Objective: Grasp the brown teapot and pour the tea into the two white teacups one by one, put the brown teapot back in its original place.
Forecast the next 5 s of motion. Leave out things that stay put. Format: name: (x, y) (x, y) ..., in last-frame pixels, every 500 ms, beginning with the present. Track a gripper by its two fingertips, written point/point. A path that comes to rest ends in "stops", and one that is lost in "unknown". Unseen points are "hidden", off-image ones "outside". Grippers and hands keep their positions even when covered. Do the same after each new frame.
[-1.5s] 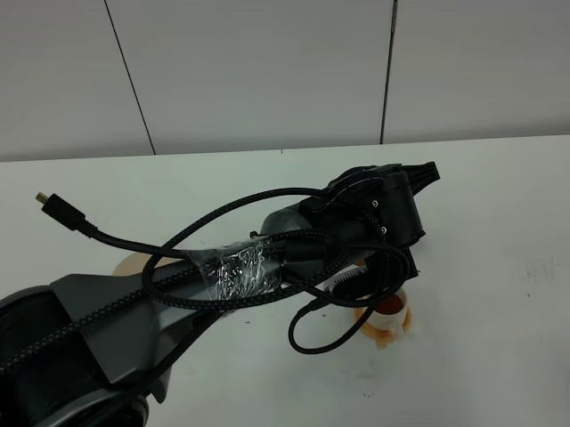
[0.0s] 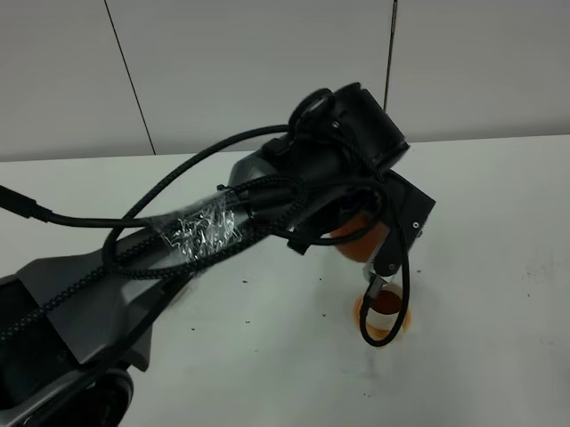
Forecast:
brown teapot: (361, 230) (357, 239) (353, 248) (351, 248) (343, 250) (307, 255) (235, 263) (180, 255) (135, 253) (120, 274) (124, 266)
black robot gripper: (322, 216)/(323, 224) (315, 227)/(316, 235) (307, 238)/(308, 246) (305, 239)/(306, 247) (299, 241)/(300, 249) (263, 248)/(264, 256) (190, 261)/(191, 269) (134, 259)/(136, 267) (89, 265)/(93, 272) (80, 295)/(86, 301) (89, 291)/(97, 296)

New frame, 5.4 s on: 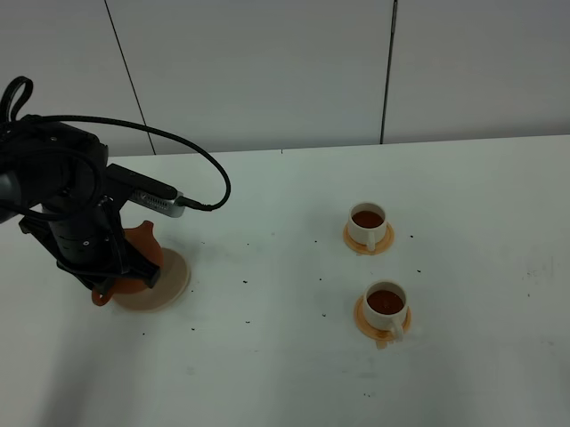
brown teapot: (127, 261) (139, 266) (141, 266) (140, 268) (141, 271) stops
black robot gripper: (97, 288)/(105, 293) (111, 292)/(120, 295) (112, 293)/(120, 296) (112, 294)/(120, 297) (112, 297)/(120, 301) (112, 299)/(120, 302) (104, 297)/(124, 305) (94, 289)/(125, 300) (83, 265)/(114, 274) (71, 243)/(101, 249) outside

